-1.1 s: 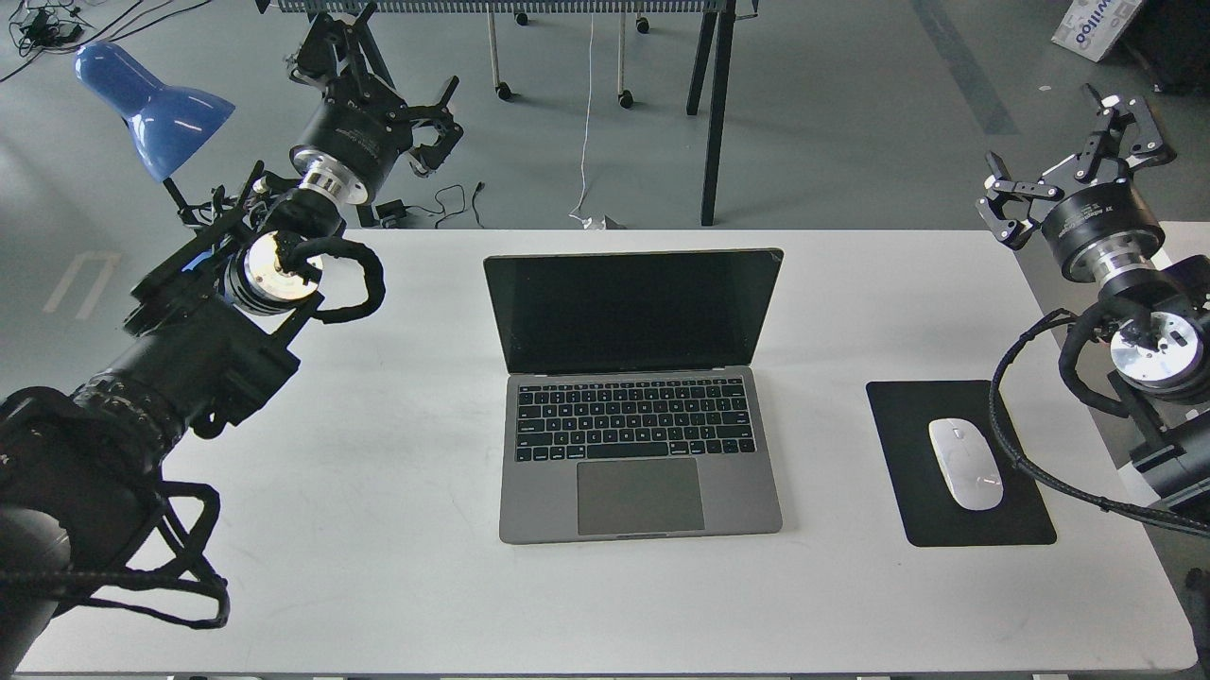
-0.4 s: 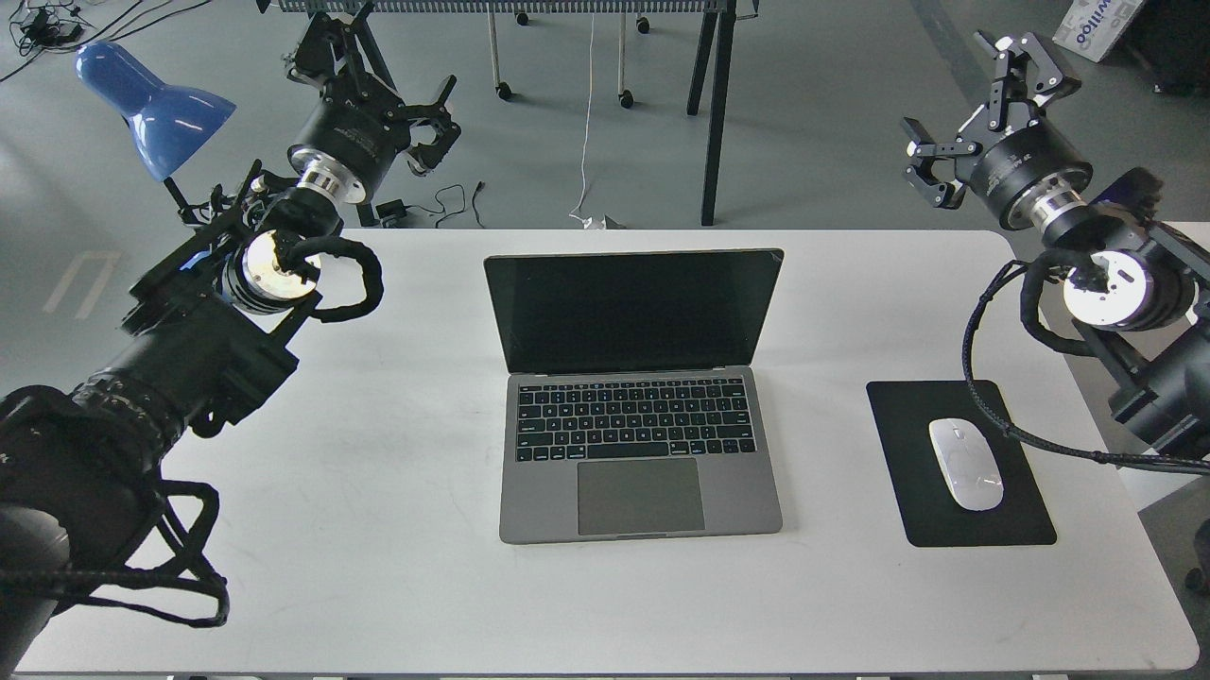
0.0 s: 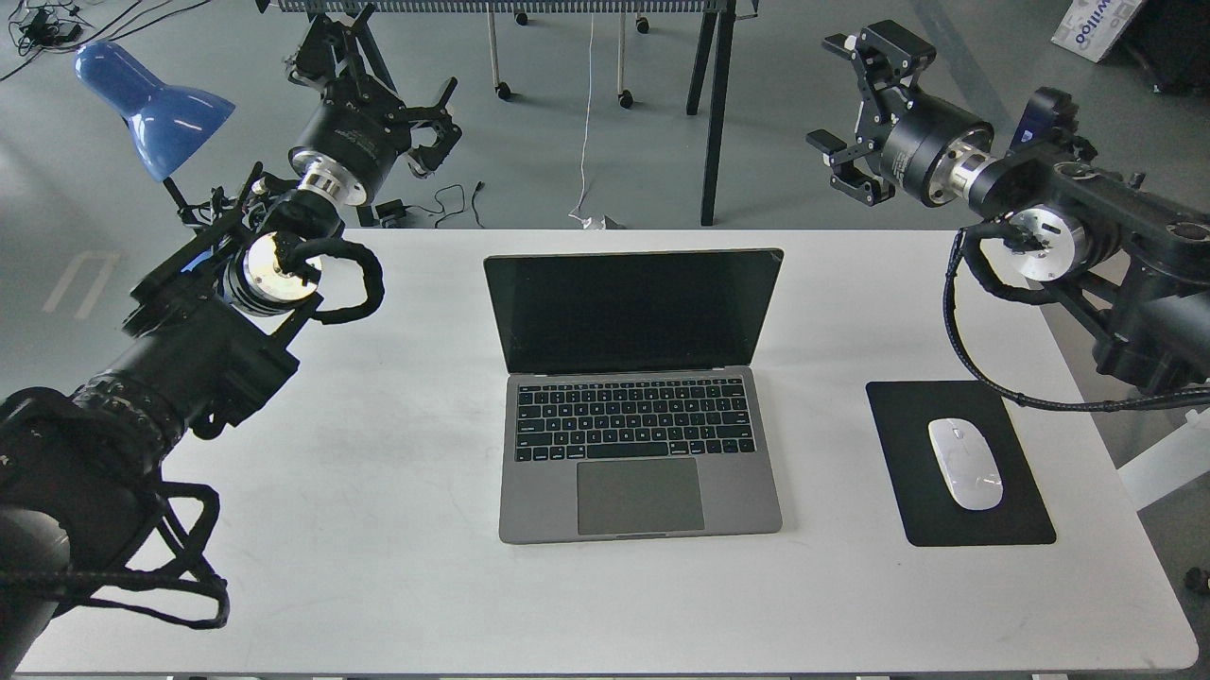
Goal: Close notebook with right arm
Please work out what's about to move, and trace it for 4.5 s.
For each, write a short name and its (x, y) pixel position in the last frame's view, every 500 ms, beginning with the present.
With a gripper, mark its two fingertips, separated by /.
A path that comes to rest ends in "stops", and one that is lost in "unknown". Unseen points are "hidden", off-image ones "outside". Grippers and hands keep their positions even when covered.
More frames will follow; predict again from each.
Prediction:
grey laptop: (635, 395) (635, 395) (635, 399) (637, 421) (638, 439) (639, 452) stops
robot's right gripper: (829, 46)/(813, 134) (736, 98)/(741, 176) (718, 130)/(725, 206) (724, 187)/(734, 259) (715, 229)/(728, 298) (708, 285)/(724, 351) (708, 337)/(726, 399) (714, 391)/(736, 451) (712, 413)/(734, 473) (778, 250)/(779, 319)

